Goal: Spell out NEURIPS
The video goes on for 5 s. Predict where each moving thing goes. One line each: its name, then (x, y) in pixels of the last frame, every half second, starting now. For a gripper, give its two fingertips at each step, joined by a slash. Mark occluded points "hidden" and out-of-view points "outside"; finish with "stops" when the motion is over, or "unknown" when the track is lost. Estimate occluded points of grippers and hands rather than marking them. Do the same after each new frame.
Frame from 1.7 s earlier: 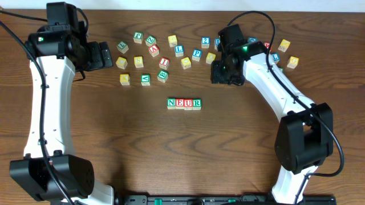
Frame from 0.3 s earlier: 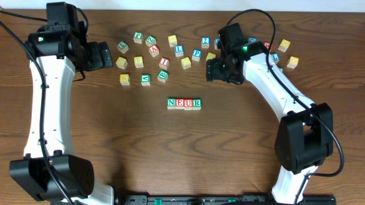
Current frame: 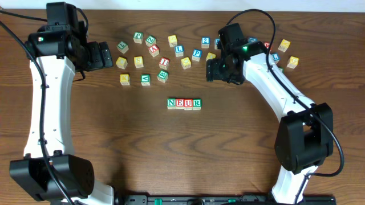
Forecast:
robot's right gripper: (208, 75)/(228, 76) (209, 75)/(227, 76) (208, 42)/(226, 42) (190, 41)/(207, 39) (198, 50)/(215, 50) (216, 52)/(234, 52) (209, 46)/(227, 46) (168, 44)/(186, 43) (157, 53)/(174, 55) (159, 58)/(174, 60) (163, 61)/(173, 63)

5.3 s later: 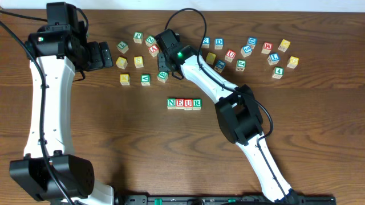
red I block: hidden hidden hidden (190, 68) (209, 87) (209, 97) (209, 104) stops
robot's right gripper: (164, 62)/(173, 62) (166, 63)/(173, 61) (168, 61)/(174, 59) (188, 62)/(195, 60) (206, 88)/(212, 87) (206, 94)/(212, 94) (204, 100)/(213, 100) (206, 101)/(212, 101) (212, 89)/(222, 89) (213, 98)/(220, 99) (211, 91)/(216, 91)

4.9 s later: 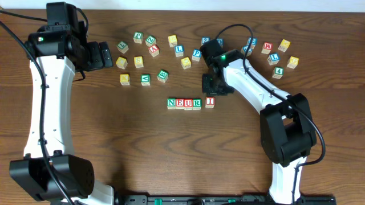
robot's right gripper: (211, 92)/(217, 92) (212, 96)/(217, 96) (222, 97)/(227, 97) (218, 99)/(223, 100) (215, 98)/(220, 98) (213, 102)/(218, 102) (212, 100)/(217, 100) (209, 102)/(214, 103) (212, 104)/(217, 104) (210, 92)/(213, 92) (204, 90)/(204, 90)

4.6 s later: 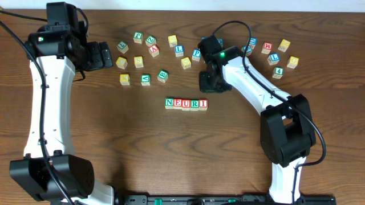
robot's right gripper: (209, 89)/(211, 89) (203, 92)/(204, 92) (203, 92)/(203, 92) (200, 95)/(200, 95) (201, 96)/(201, 96) (201, 97)/(201, 97) (202, 97)/(202, 97) (201, 91)/(202, 91) (204, 63)/(210, 62) (201, 51)/(211, 51) (194, 22)/(208, 22)

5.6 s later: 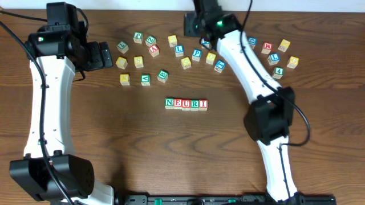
blue P block: (197, 55) (197, 55) (197, 55) (197, 55) (197, 56) (221, 56) (226, 85) (221, 99) (214, 106) stops
robot's right gripper: (186, 25)/(199, 25) (188, 38)/(200, 39) (191, 45)/(202, 47) (193, 51)/(201, 52) (195, 52)/(200, 53) (215, 43)/(222, 44) (223, 79)/(230, 79) (217, 97)/(222, 97) (211, 102)/(219, 101) (209, 96)/(216, 95) (216, 90)/(223, 90)

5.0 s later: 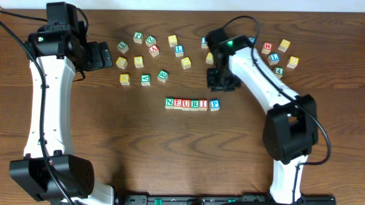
robot's right gripper: (216, 90)/(223, 90) (223, 101)/(230, 102) (222, 107)/(228, 108) (219, 108)/(226, 108) (218, 107)/(224, 107) (217, 106)/(224, 107) (221, 100)/(225, 101) (209, 114)/(213, 114) (208, 118)/(211, 118) (209, 117)/(209, 117) (210, 114)/(211, 114)

